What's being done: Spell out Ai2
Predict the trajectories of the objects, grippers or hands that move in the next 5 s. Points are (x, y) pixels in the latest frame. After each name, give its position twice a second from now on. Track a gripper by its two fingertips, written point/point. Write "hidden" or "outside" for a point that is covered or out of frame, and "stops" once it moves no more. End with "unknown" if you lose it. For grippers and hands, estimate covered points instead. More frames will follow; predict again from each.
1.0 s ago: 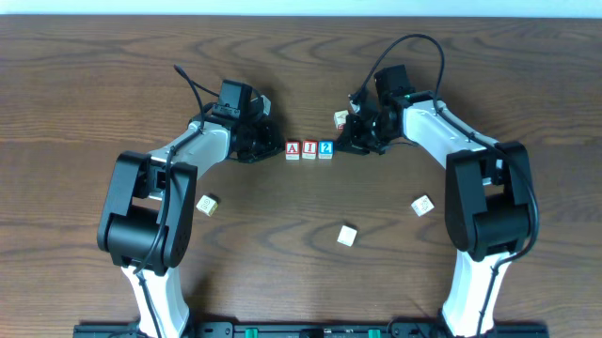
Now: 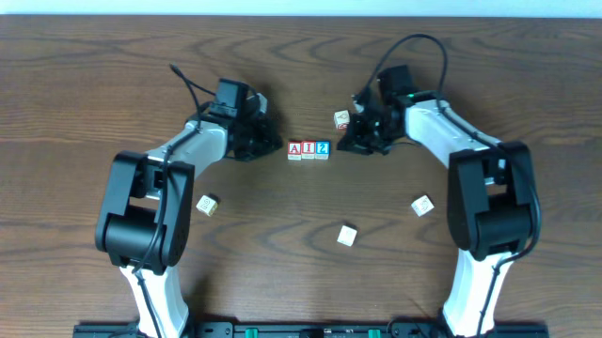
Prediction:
robot's left gripper: (279, 145)/(280, 144) (246, 137)/(247, 137) (209, 216)/(210, 217) (192, 224)/(236, 224) (187, 234)/(231, 231) (168, 224)/(216, 237) (182, 230)/(225, 247) stops
robot's right gripper: (340, 147)/(340, 147) (376, 135)/(376, 135) (399, 218)/(400, 217) (382, 235)/(429, 232) (382, 235)/(429, 233) (382, 235)/(429, 233) (382, 235)/(429, 233) (382, 235)/(429, 233) (388, 231)/(436, 228) (418, 215)/(471, 211) (412, 230)/(461, 227)

